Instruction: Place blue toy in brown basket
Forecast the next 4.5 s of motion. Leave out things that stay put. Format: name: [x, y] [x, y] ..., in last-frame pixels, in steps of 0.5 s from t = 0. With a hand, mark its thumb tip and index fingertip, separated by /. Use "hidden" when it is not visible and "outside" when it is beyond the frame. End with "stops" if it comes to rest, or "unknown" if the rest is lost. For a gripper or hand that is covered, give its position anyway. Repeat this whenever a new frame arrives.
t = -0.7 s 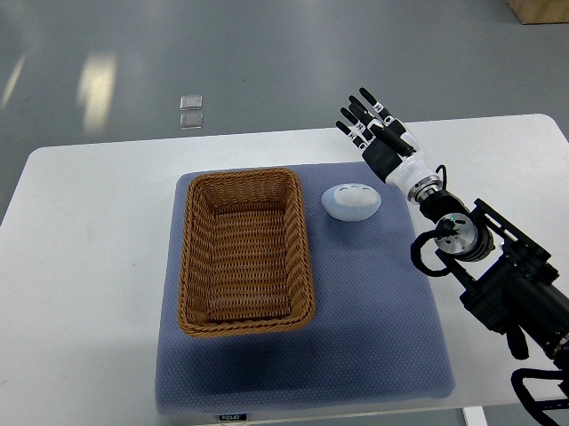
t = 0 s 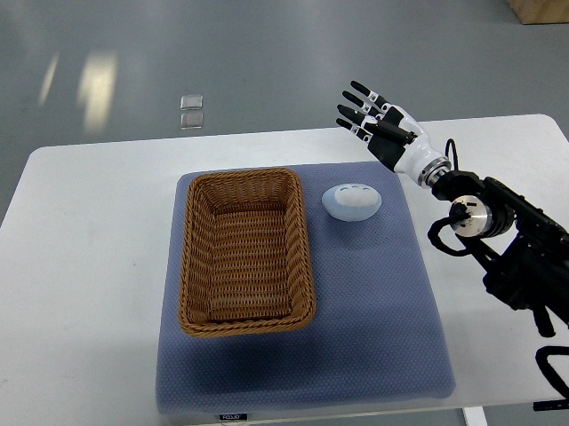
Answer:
pale blue egg-shaped toy: [351, 202] [351, 202] [351, 202] [352, 204] [354, 187] [307, 172] [240, 209] [254, 228] stops
five-fingered robot hand: [366, 126]/[353, 83] [362, 166]/[339, 123] [358, 206]/[325, 162] [355, 223]/[330, 182] [357, 202]/[343, 165] [312, 184]/[299, 146] [247, 221]/[229, 185] [263, 244]/[241, 210] [229, 198]/[202, 146] [330, 108]/[314, 60]

